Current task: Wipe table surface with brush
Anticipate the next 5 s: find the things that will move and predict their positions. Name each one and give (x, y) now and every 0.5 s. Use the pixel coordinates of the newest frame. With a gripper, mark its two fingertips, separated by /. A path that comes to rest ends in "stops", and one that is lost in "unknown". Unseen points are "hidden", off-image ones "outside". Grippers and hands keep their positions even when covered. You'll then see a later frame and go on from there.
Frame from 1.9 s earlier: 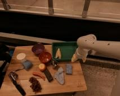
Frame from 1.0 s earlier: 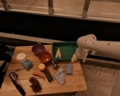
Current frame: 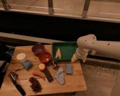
robot's right gripper: (73, 61)/(84, 61) (71, 62)/(82, 60) (57, 62)/(68, 58) (41, 68)/(52, 61) (39, 69)/(49, 62) (32, 68)/(42, 61) (22, 70)/(31, 62) (14, 73)/(23, 63) (13, 73)/(22, 63) (10, 75)/(20, 65) (8, 78)/(18, 68)

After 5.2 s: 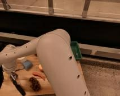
black-handled dish brush: (17, 83) (17, 83) (17, 83) (17, 83) (17, 83) (17, 83) (18, 82) (19, 80) (22, 82) (21, 82) (18, 83)
robot's right gripper: (8, 79)/(17, 68) (8, 79)/(17, 69) (7, 83)/(17, 73) (6, 85)/(16, 75) (9, 84)/(19, 74) (15, 81)/(19, 77) (16, 79)/(17, 78) (17, 77)/(18, 77) (19, 81)/(20, 80) (21, 82)/(21, 81) (14, 82)/(15, 81)

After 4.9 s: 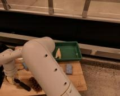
black-handled dish brush: (18, 82) (19, 85) (25, 85) (20, 81) (17, 84) (19, 84) (17, 80) (12, 82) (15, 83) (20, 79) (21, 81)
robot's right gripper: (16, 81)/(16, 80) (16, 84)/(17, 84) (23, 84)/(24, 83) (18, 79)/(19, 78) (13, 83)/(14, 82) (18, 84)/(19, 83) (14, 79)/(14, 78) (8, 83)/(8, 82) (12, 84)/(13, 83) (16, 76)/(17, 76) (15, 81)/(16, 80)

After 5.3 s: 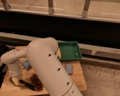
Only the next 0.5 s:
black-handled dish brush: (22, 83) (22, 79)
robot's right gripper: (20, 82)/(21, 82) (24, 78)/(24, 77)

